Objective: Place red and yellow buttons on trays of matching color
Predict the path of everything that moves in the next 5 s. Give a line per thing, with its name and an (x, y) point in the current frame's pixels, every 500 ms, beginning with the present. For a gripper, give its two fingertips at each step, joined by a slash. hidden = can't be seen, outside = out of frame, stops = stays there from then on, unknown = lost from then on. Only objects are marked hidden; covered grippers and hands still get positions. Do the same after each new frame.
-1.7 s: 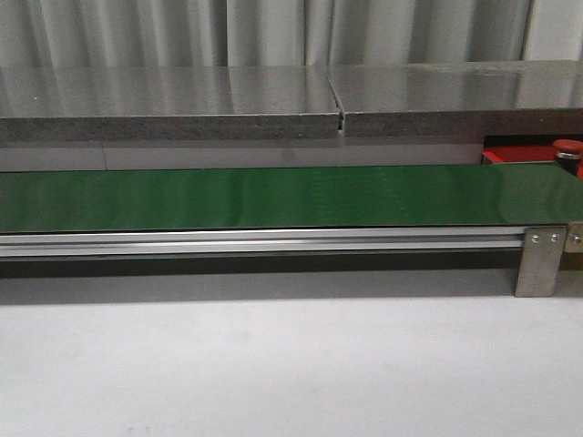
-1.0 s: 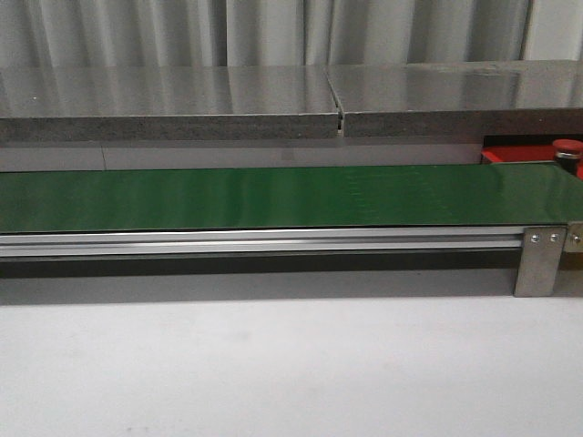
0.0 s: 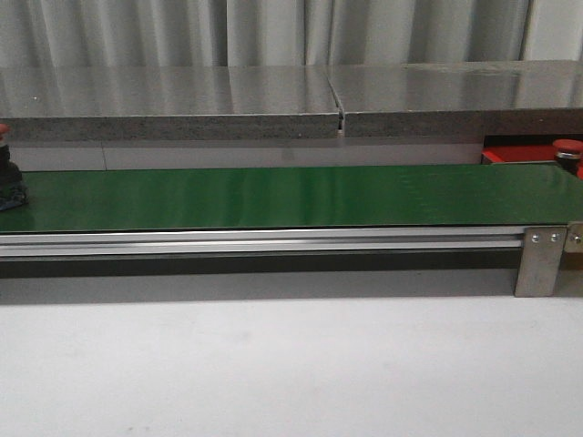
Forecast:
red push button: (2, 169) (28, 167) (59, 166) (92, 166) (122, 165) (153, 165) (183, 165) (212, 164) (245, 163) (276, 162) (306, 162)

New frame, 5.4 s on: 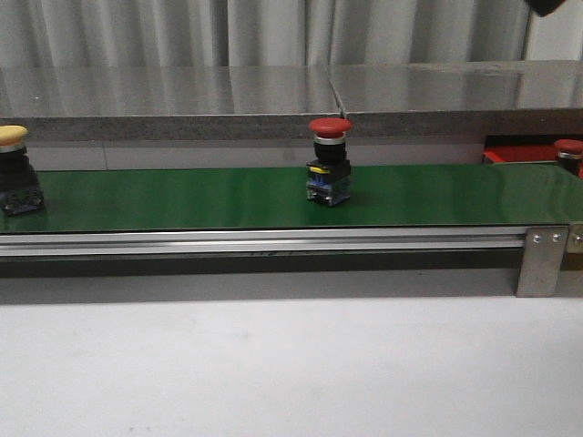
red push button: (330, 161) (359, 160) (389, 160) (407, 153) (526, 72) hidden hidden hidden hidden hidden (581, 168)
yellow push button: (16, 170) (44, 169) (74, 169) (104, 168) (135, 168) (166, 168) (196, 168) (228, 167) (257, 166) (288, 165) (319, 165)
robot's right gripper: outside (432, 76)/(487, 74) (385, 150)/(432, 143) (391, 149)/(416, 143) (500, 58)/(532, 57) outside outside outside (578, 172)/outside outside (567, 74)/outside

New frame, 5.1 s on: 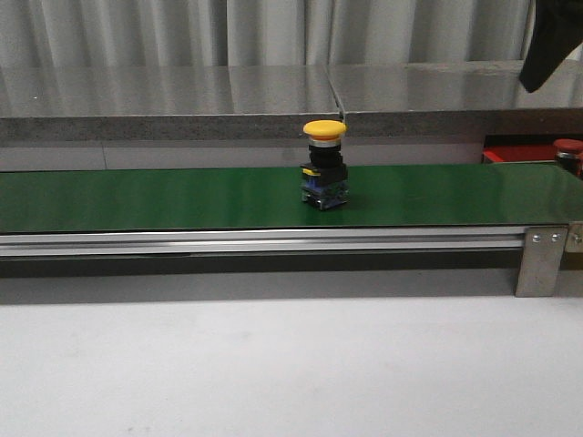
yellow push button: (325, 165) (355, 164) (385, 164) (403, 153) (482, 138) hidden hidden hidden hidden hidden hidden
robot's right gripper: (543, 80)/outside (428, 123)/(476, 121) (373, 150)/(405, 145) (379, 133)/(407, 132) (504, 120)/(542, 124) outside outside outside outside outside outside

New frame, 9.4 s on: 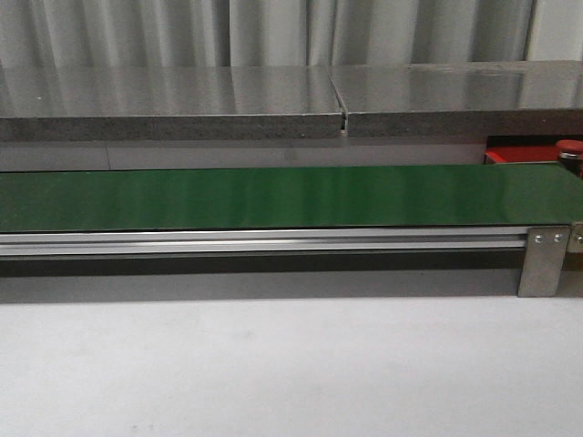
red push button: hidden hidden hidden hidden hidden hidden hidden hidden hidden (11, 168) (39, 168)

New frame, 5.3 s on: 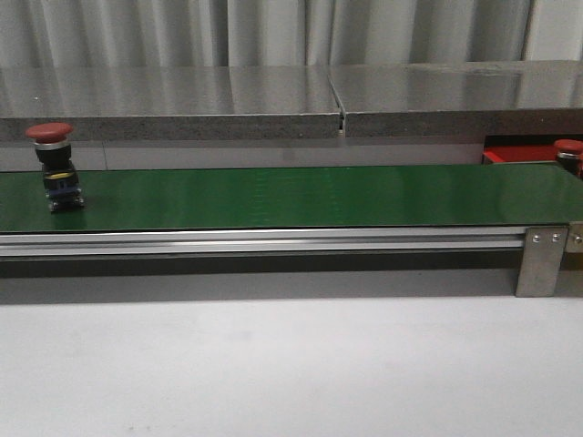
red push button: (56, 168) (87, 167) (119, 166) (150, 166) (181, 165) (211, 164) (242, 164) (273, 163) (306, 162) (336, 161) (355, 113)
yellow push button: hidden hidden hidden hidden hidden hidden hidden (1, 185) (30, 184) (63, 183) (96, 182)
robot's right gripper: outside outside outside outside outside outside outside (404, 50)/(453, 52) (333, 118)/(379, 117) (319, 148)/(350, 145) (347, 96)/(374, 95)

